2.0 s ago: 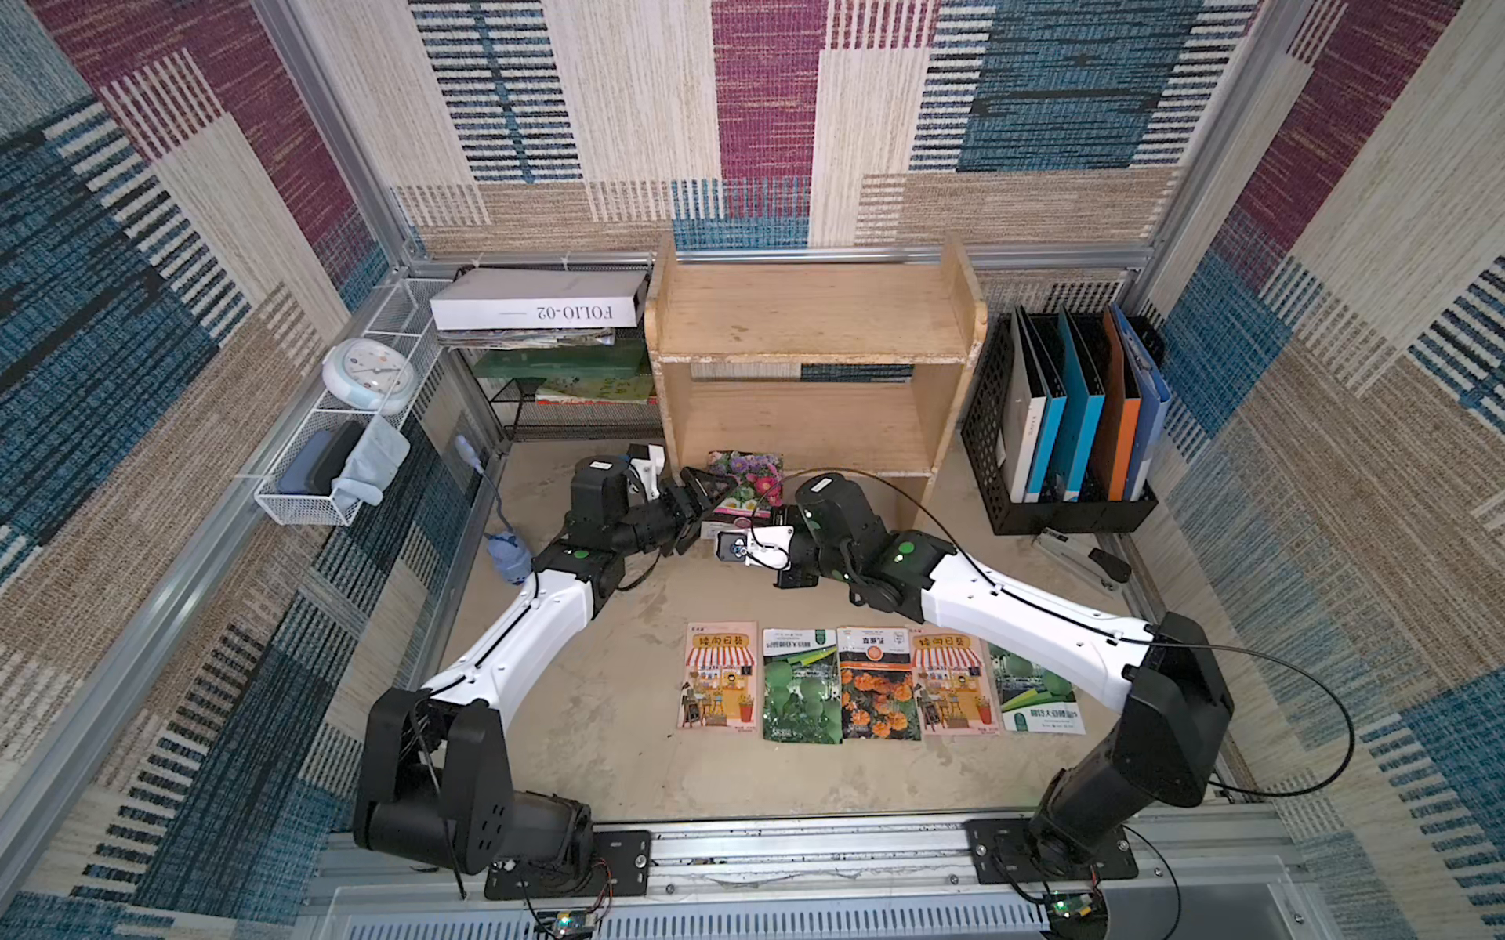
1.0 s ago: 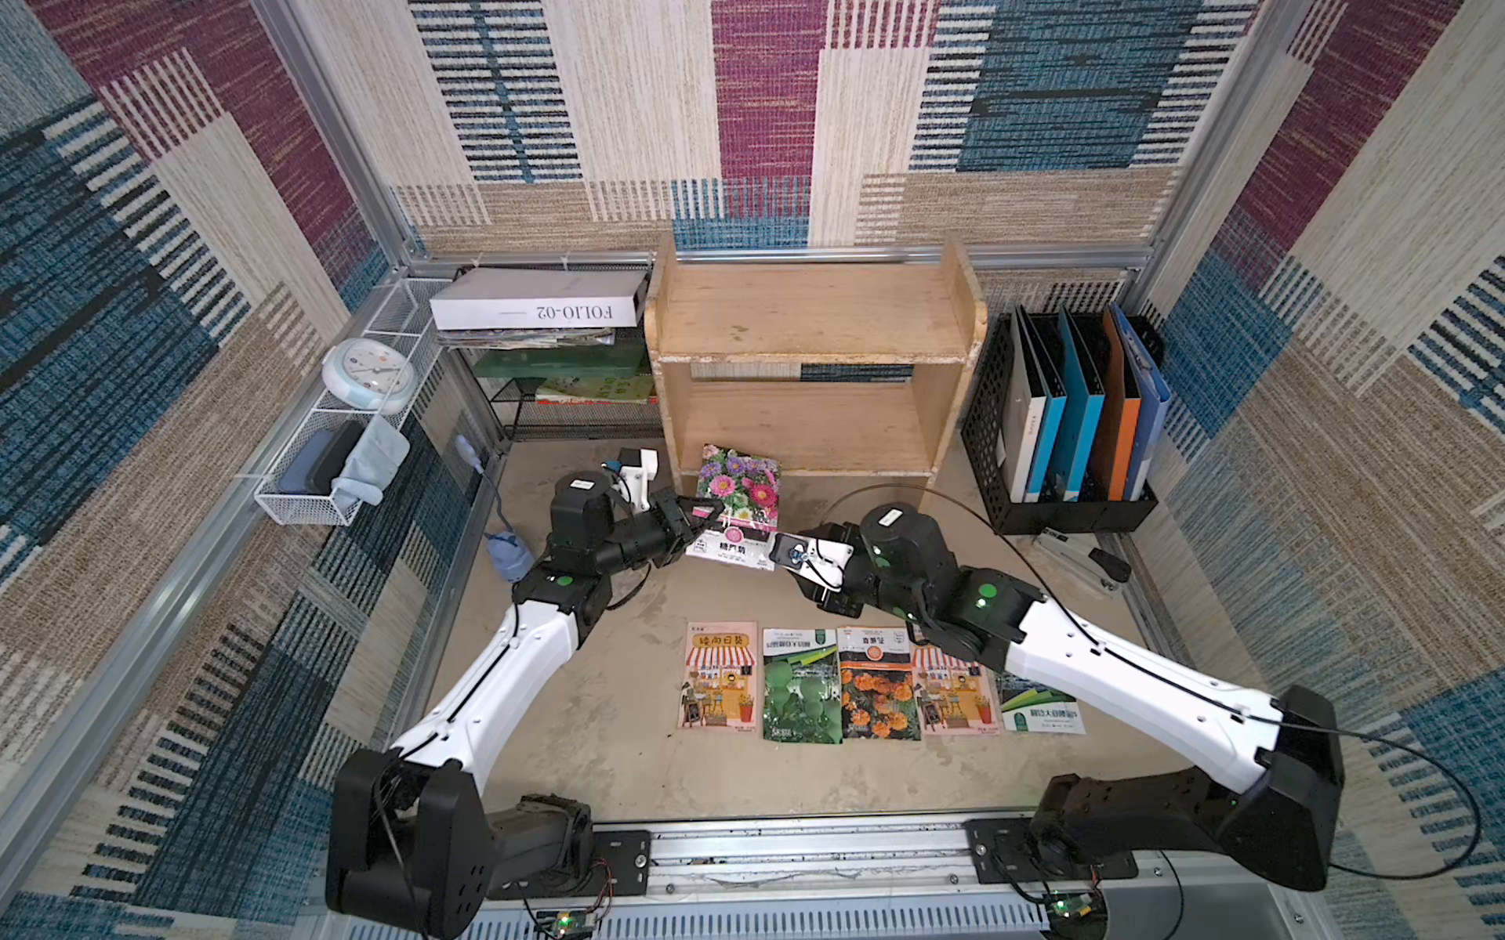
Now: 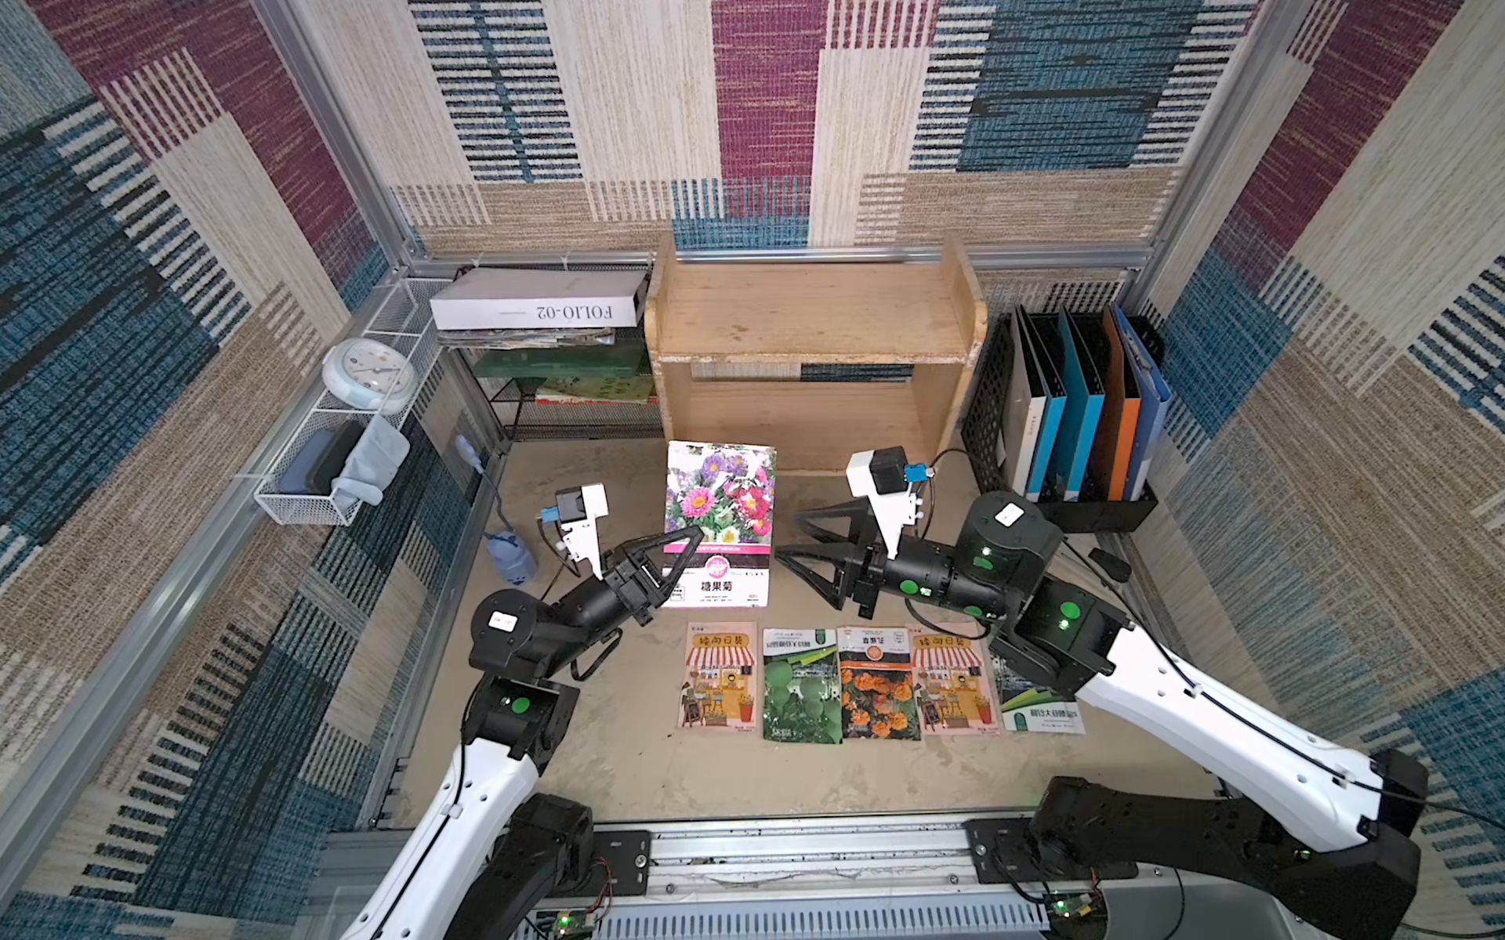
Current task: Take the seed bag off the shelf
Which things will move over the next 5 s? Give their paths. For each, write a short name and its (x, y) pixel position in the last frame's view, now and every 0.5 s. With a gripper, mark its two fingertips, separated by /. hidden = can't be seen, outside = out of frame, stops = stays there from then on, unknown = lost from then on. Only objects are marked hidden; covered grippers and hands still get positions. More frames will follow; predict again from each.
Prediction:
seed bag with pink and purple flowers: (717, 524) (722, 522) (723, 527) (719, 527) (709, 528) (647, 611) (623, 663) (621, 673) stops
robot's left gripper: (699, 531)/(699, 531) (700, 529)/(700, 530) (703, 534)/(703, 536) (691, 527)/(699, 537) (585, 588)/(631, 574) (527, 634)/(588, 603) (532, 642)/(596, 611) (541, 644)/(604, 615) (542, 646)/(605, 617) (542, 647)/(605, 616) (530, 622)/(600, 593)
robot's right gripper: (776, 550)/(792, 519) (765, 541)/(778, 510) (745, 535)/(749, 519) (744, 532)/(745, 530) (730, 530)/(731, 529) (658, 612)/(660, 611) (633, 659)/(634, 659) (635, 667)/(637, 668) (634, 669)/(656, 672) (633, 658)/(680, 661) (634, 627)/(687, 615)

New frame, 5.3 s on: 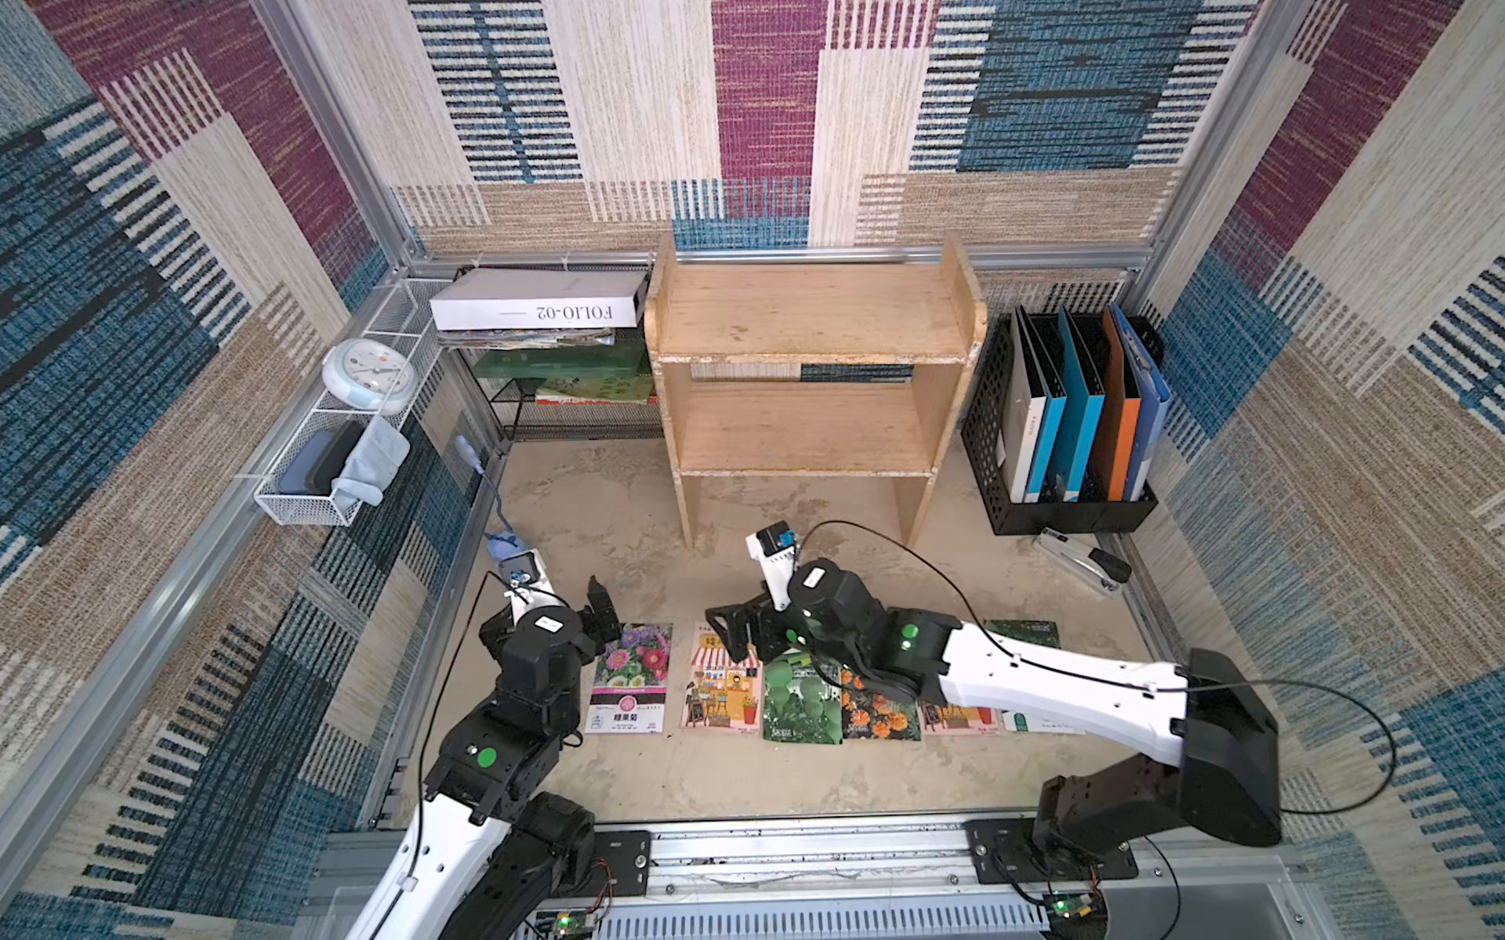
robot's left gripper: (519, 603)/(593, 581) (527, 611)/(592, 592) (547, 594)/(606, 581) (576, 559)/(635, 559) stops
robot's right gripper: (711, 611)/(766, 584) (908, 563)/(973, 553) (970, 567)/(1037, 570) (995, 578)/(1058, 584) (978, 547)/(1037, 546) stops

